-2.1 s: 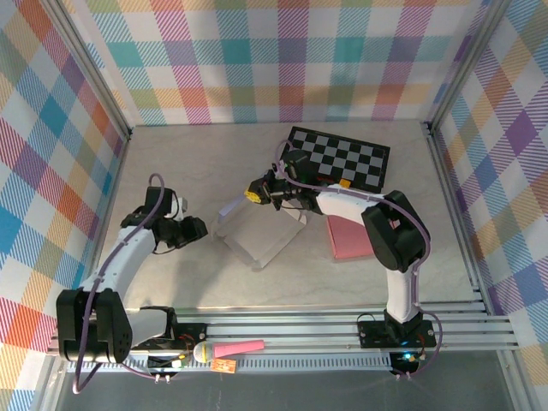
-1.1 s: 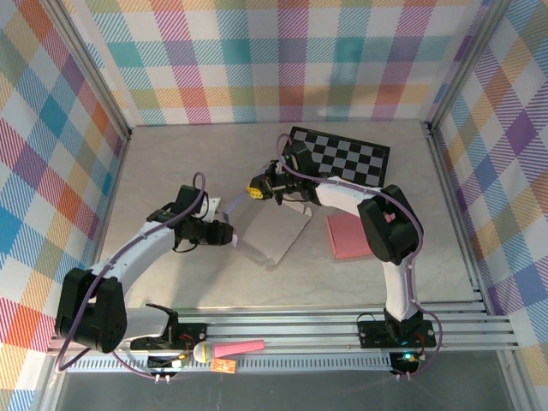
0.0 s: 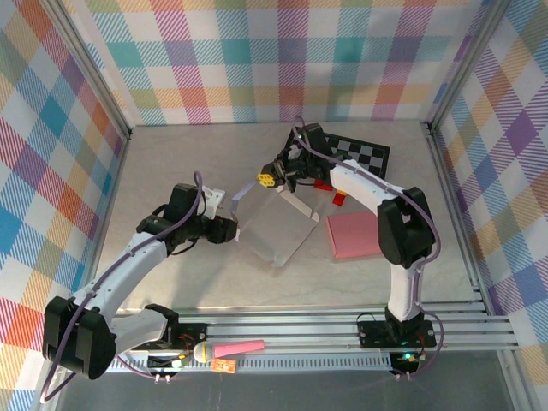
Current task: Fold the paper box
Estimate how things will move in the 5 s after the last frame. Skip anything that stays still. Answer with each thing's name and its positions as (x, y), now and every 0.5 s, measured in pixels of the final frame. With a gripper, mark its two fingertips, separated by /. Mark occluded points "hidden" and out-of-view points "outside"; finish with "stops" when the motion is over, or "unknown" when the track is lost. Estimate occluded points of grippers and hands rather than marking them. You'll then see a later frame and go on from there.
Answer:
white and lavender paper box: (274, 218) (274, 218) (273, 217) (270, 216) (269, 216) (270, 216) (270, 215) (269, 214) (266, 213) (264, 212) (265, 204)
robot's left gripper: (224, 225)/(235, 229) (225, 222)/(236, 227) (229, 218)/(240, 223) (227, 222)/(239, 225) (223, 234)/(232, 234) (224, 231)/(234, 231) (226, 230)/(235, 230) (226, 229)/(234, 229) (228, 226)/(231, 225) (225, 224)/(225, 224) (218, 205)/(218, 205)
robot's right gripper: (258, 179)/(258, 179) (261, 176)/(262, 177) (262, 177)/(262, 178) (260, 178)/(260, 178) (254, 186)/(254, 187) (251, 188)/(251, 188) (249, 191)/(249, 191) (248, 193)/(248, 193) (248, 192)/(248, 192) (247, 190)/(247, 191) (262, 164)/(273, 182)

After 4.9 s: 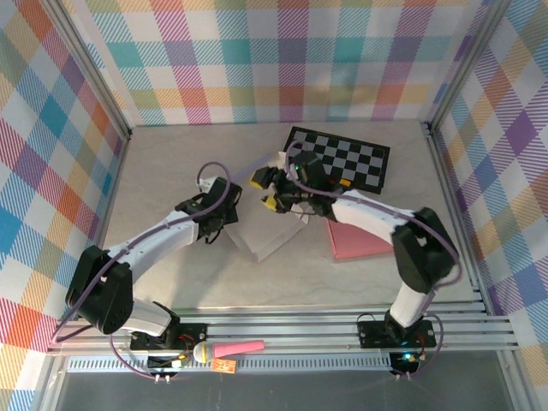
white and lavender paper box: (264, 207) (271, 193) (292, 186) (294, 184) (295, 186) (295, 190) (297, 191) (298, 190) stops
robot's left gripper: (220, 210)/(220, 210) (224, 195)/(224, 195) (247, 191)/(247, 191) (254, 188)/(254, 188) (253, 189)/(253, 189) (253, 192)/(253, 192) (252, 194)/(252, 194) stops
robot's right gripper: (252, 181)/(263, 198) (312, 135)/(321, 148) (336, 136)/(339, 140) (329, 134)/(330, 138) (323, 137)/(324, 140) (313, 145)/(318, 147) (307, 152)/(318, 150) (311, 151)/(315, 150) (312, 154)/(317, 152) (314, 153)/(320, 151) (308, 158)/(317, 155)

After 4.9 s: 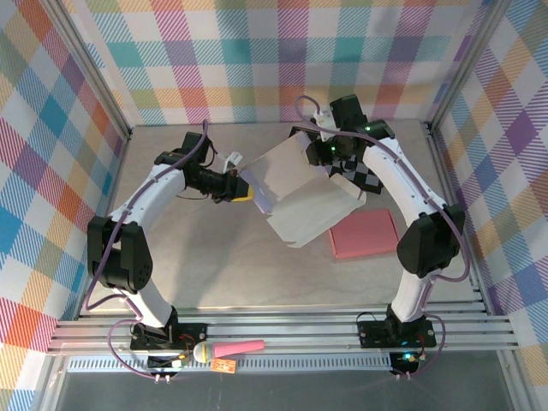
white and lavender paper box: (302, 188) (301, 189) (294, 205) (287, 220) (280, 233) (275, 237) (273, 236) (275, 238) (276, 240) (277, 242) (277, 246)
robot's left gripper: (253, 197)/(253, 196) (253, 198)/(253, 198) (253, 197)/(253, 197) (250, 201)/(250, 201) (235, 234)/(235, 234) (236, 235)/(238, 234) (237, 235)/(238, 235) (239, 234)/(239, 234) (240, 233)/(240, 233) (241, 230)/(242, 230) (240, 232)/(246, 230)
robot's right gripper: (310, 157)/(318, 154) (307, 156)/(319, 152) (310, 157)/(317, 155) (310, 165)/(311, 165) (297, 205)/(297, 205) (298, 217)/(299, 217) (295, 222)/(302, 221) (296, 226)/(304, 225) (303, 225)/(303, 225) (305, 218)/(305, 218) (306, 223)/(307, 223)

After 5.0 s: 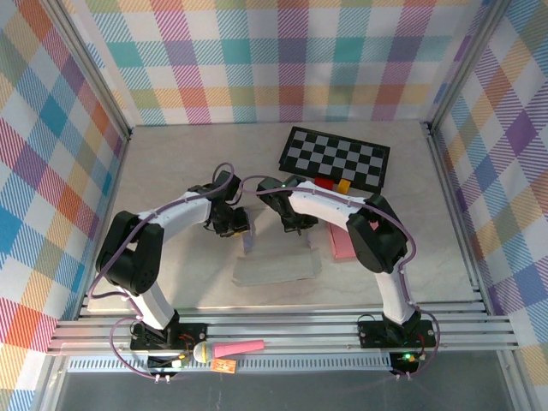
white and lavender paper box: (277, 246) (276, 246) (278, 246) (282, 245) (284, 247) (285, 249) (288, 246) (290, 244) (289, 244) (283, 246) (276, 249)
robot's right gripper: (306, 223)/(307, 223) (305, 224)/(305, 224) (307, 226)/(308, 226) (309, 227)/(310, 227) (310, 224)/(311, 224) (310, 227)/(311, 227) (307, 223)/(316, 222) (313, 223)/(314, 223) (313, 225)/(314, 224) (312, 229)/(312, 229) (309, 235)/(310, 235)

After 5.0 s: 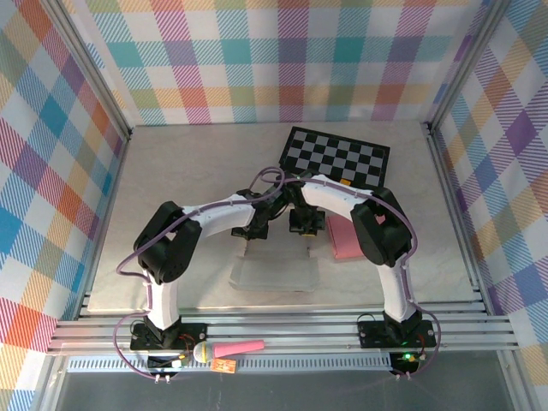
white and lavender paper box: (277, 249) (272, 248) (269, 256) (269, 256) (269, 256) (267, 252) (265, 247) (266, 244) (269, 237) (274, 230) (279, 225)
robot's left gripper: (246, 231)/(246, 231) (237, 231)/(247, 235) (241, 232)/(242, 233) (237, 230)/(243, 231) (235, 227)/(244, 228) (221, 229)/(235, 225) (221, 280)/(233, 261) (221, 290)/(233, 270) (224, 257)/(224, 257) (229, 235)/(230, 235) (245, 217)/(245, 216)

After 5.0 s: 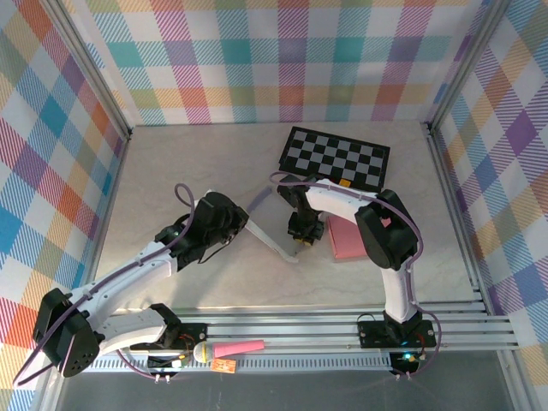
white and lavender paper box: (279, 224) (273, 227) (269, 229) (270, 234) (271, 238) (268, 239) (266, 238) (271, 236) (274, 235) stops
robot's left gripper: (245, 216)/(245, 215) (239, 221)/(248, 207) (216, 231)/(229, 217) (212, 230)/(225, 219) (219, 229)/(228, 224) (222, 225)/(222, 225) (212, 227)/(222, 222) (228, 222)/(228, 222) (237, 219)/(237, 219) (224, 219)/(236, 214) (229, 224)/(243, 223)
robot's right gripper: (302, 242)/(306, 243) (306, 223)/(307, 223) (296, 203)/(297, 203) (292, 204)/(293, 203) (291, 205)/(292, 205) (291, 207)/(291, 206) (290, 208)/(290, 208) (293, 208)/(293, 208) (298, 206)/(298, 205) (301, 208)/(302, 208) (303, 208)/(304, 208)

